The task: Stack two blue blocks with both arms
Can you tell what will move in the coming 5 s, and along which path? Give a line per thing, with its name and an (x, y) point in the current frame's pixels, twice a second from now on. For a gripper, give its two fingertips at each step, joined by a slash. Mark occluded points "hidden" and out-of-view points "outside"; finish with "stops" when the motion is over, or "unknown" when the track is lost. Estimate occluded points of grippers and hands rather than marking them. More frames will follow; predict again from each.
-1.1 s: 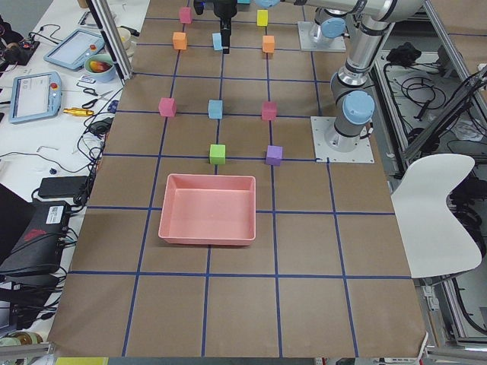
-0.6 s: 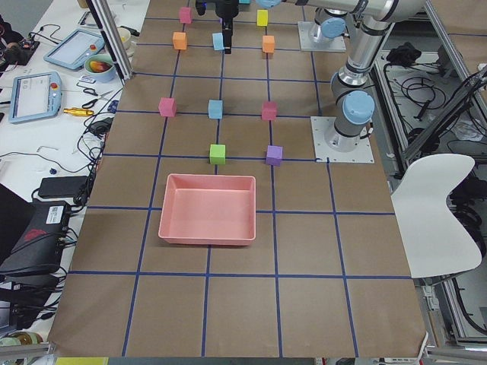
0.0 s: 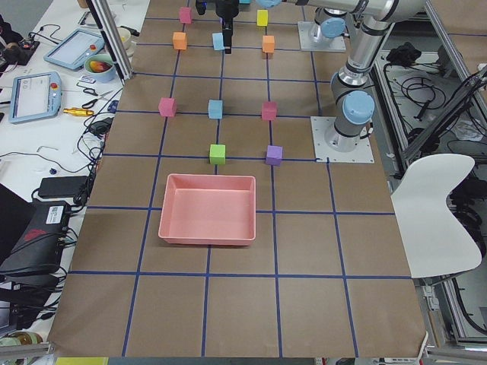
light blue block: (218, 41) (218, 41) hidden hidden hidden hidden hidden hidden (190, 57) (190, 64) (191, 70)
left gripper: outside outside outside outside (220, 29)/(220, 21) (219, 36)/(219, 28) (216, 45)/(216, 39) (204, 52)/(205, 45) (192, 58)/(194, 52) (189, 67)/(191, 61) (190, 73)/(191, 66)
right gripper: (228, 53)/(228, 45) (228, 53)/(228, 45) (226, 60)/(226, 51) (223, 71)/(223, 62) (220, 82)/(220, 73) (218, 93)/(218, 84) (217, 104)/(217, 94) (217, 108)/(217, 99) (216, 113)/(216, 103) stops

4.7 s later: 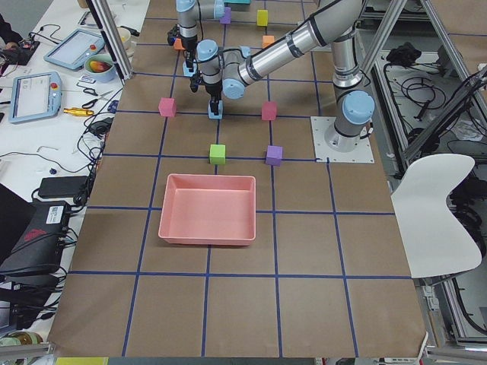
light blue block: (215, 109) (215, 109) (209, 102) (203, 95) (197, 87) (194, 76) (191, 66) (189, 60) stops
left gripper: (189, 71)/(191, 65) (191, 74)/(192, 67) (194, 55)/(195, 49) (198, 34)/(199, 27) (201, 16)/(202, 9) outside outside outside outside outside outside
right gripper: (215, 114)/(215, 104) (215, 114)/(215, 105) (210, 107)/(210, 98) (203, 99)/(203, 91) (197, 91)/(197, 83) (194, 80)/(195, 72) (191, 69)/(192, 62) (190, 63)/(190, 56) (190, 66)/(190, 57) (193, 64)/(192, 55) (196, 62)/(195, 54)

